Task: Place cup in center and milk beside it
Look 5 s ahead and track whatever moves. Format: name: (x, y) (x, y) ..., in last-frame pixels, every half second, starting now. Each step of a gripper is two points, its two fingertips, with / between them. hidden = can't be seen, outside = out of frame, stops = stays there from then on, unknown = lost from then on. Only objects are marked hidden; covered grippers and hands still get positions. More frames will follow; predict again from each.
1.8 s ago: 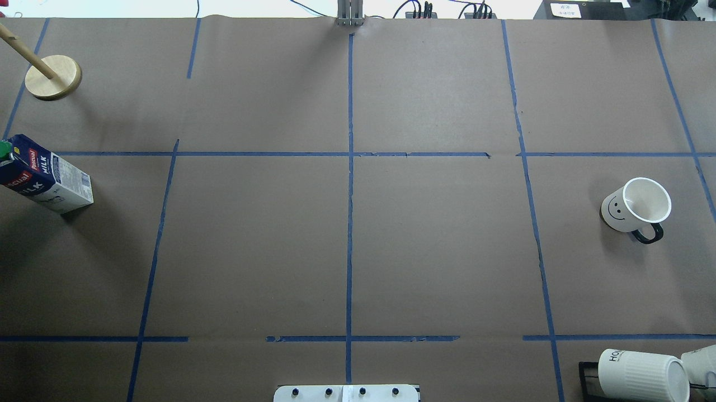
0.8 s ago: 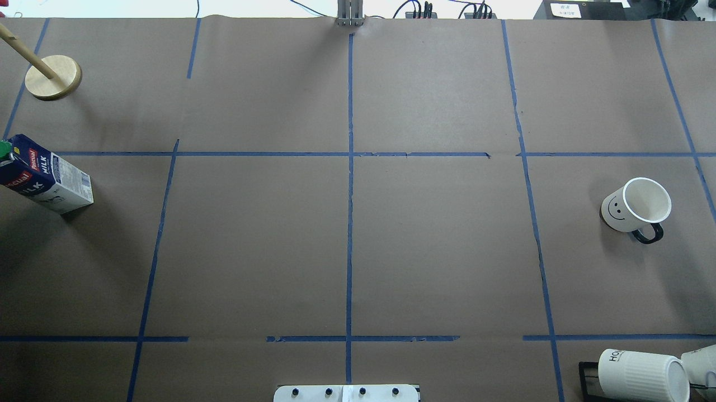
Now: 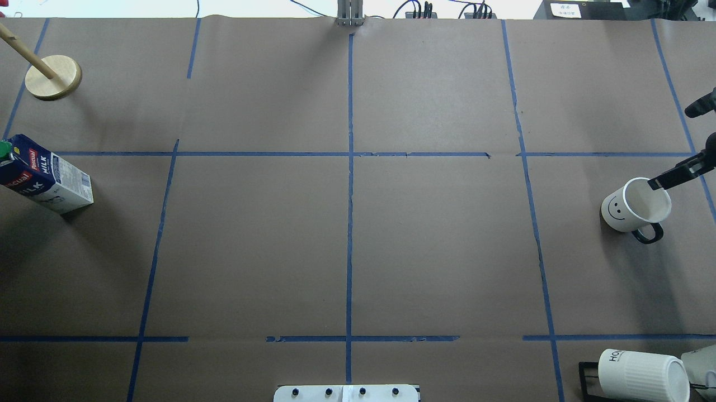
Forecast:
white smiley mug with black handle: (637, 207) (637, 207) (637, 207) (623, 199) (580, 177) (491, 144) (404, 152) (376, 162) (373, 166) stops
robot's right gripper: (651, 186)/(682, 169) (634, 200)/(666, 184) (634, 204)/(652, 194) (638, 200)/(640, 200) (599, 169)/(600, 169) (509, 146)/(511, 145) (422, 154)/(424, 154) (393, 166)/(395, 166) (391, 168)/(393, 168) (387, 171)/(396, 171) (370, 156)/(412, 157)

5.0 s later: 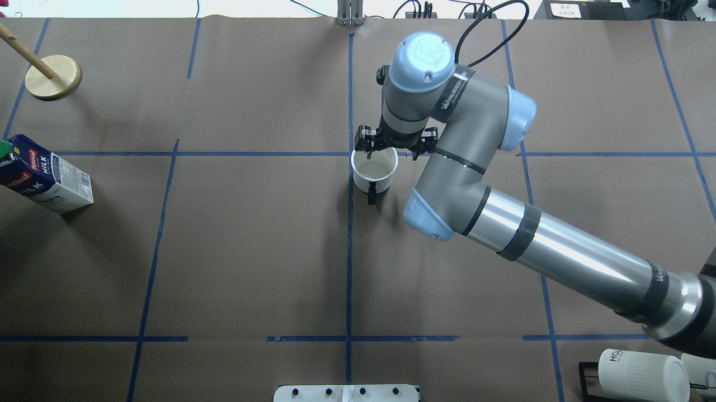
blue and white milk carton: (45, 175) (45, 175) (45, 175) (45, 175) (45, 175) (45, 175) (45, 175) (45, 175) (45, 175) (44, 177) (54, 163)
robot's left gripper: outside outside outside outside outside outside outside outside/(12, 144) outside/(22, 150) outside/(31, 157) (14, 160)/(35, 157)
robot's right gripper: (371, 155)/(412, 156) (414, 112)/(460, 112) (558, 77)/(601, 69) (704, 118)/outside outside outside stops

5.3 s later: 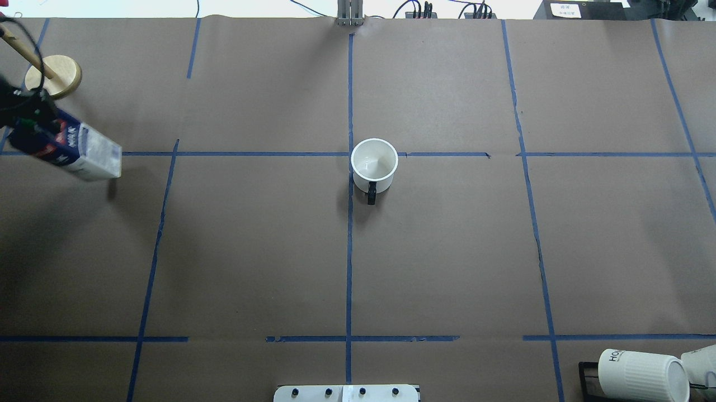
blue and white milk carton: (67, 145) (182, 141) (292, 138) (308, 149) (324, 161) stops
robot's left gripper: (40, 134)/(61, 130) (154, 106)/(176, 106) (276, 120)/(297, 120) (311, 148)/(331, 149) (306, 150)/(339, 151) (282, 117)/(330, 116) (160, 80)/(208, 85) outside/(0, 98) outside outside outside

